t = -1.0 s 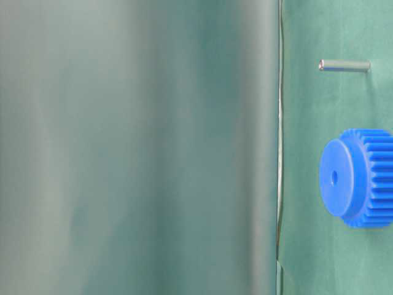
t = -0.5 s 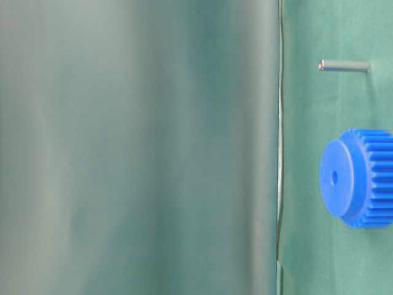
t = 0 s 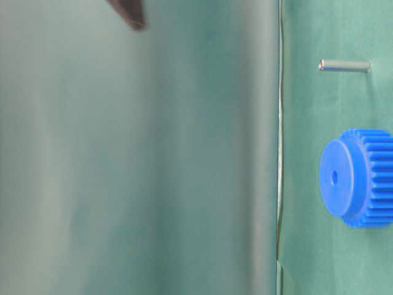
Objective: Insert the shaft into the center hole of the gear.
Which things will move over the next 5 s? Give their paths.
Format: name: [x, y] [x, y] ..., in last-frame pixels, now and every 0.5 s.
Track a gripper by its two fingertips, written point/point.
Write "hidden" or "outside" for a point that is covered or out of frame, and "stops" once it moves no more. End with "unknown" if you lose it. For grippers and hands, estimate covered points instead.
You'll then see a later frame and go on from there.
silver metal shaft: [345, 66] [345, 66] [345, 66] [343, 65] [320, 70] [268, 76] [240, 91] [251, 132] [283, 162] [301, 176] [305, 178]
black robot gripper: [142, 27]/[136, 29] [266, 61]/[247, 65] [334, 71]/[309, 72] [342, 71]/[323, 72] [311, 76]/[304, 78] [257, 82]/[252, 83] [231, 97]/[226, 100] [242, 139]/[237, 142] [273, 170]/[268, 172] [293, 185]/[288, 186] [299, 189]/[294, 191]

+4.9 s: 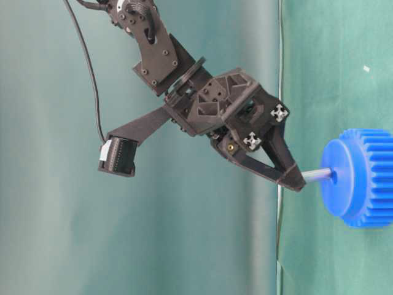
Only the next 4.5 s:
silver metal shaft: [308, 176] [299, 183] [309, 181] [320, 179] [330, 178] [339, 178] [348, 178] stops
black robot gripper: [302, 187]/[297, 189] [293, 193]/[288, 195] [304, 191]/[299, 192] [316, 188]/[310, 190] [316, 188]/[308, 188] [312, 189]/[300, 186] [307, 189]/[292, 185] [205, 162]/[199, 162] [181, 116]/[172, 119] [149, 31]/[144, 46]

